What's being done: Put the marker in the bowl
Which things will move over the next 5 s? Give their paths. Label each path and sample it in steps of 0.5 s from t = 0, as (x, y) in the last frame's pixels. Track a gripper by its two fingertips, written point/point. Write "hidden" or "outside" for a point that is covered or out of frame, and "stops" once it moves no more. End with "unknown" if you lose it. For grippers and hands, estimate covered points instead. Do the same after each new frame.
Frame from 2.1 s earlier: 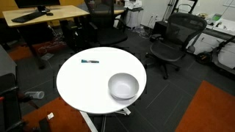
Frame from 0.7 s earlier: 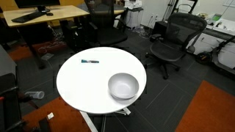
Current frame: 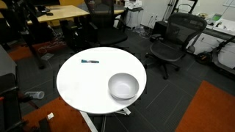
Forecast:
gripper: (33, 38)/(38, 27) (47, 48)/(53, 37) (53, 52)/(58, 42) (60, 54)/(64, 44) (67, 55)/(70, 46) (73, 55)/(75, 46) (79, 56)/(80, 49) (80, 58)/(82, 50) (84, 61)/(85, 53) (88, 63)/(89, 56) (91, 64)/(92, 57)

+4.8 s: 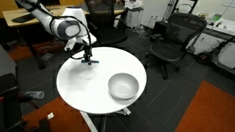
teal marker: (90, 62) (90, 62) (90, 62) (92, 61) (97, 58) (102, 55) (111, 58) (118, 62) (121, 69) (122, 76) (123, 84)
gripper: (90, 64)/(91, 56) (92, 65)/(93, 58) (93, 64)/(93, 61) (93, 63)/(94, 61) (99, 58)/(99, 56) (106, 56)/(106, 54) (115, 58)/(116, 56) (122, 65)/(123, 62) (125, 71)/(126, 68) (124, 79)/(125, 76) (125, 83)/(126, 80)

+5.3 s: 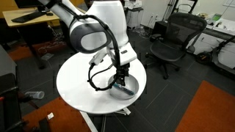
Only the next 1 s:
gripper: (124, 85)/(127, 77) (124, 82)/(128, 69) (117, 71)/(120, 58)

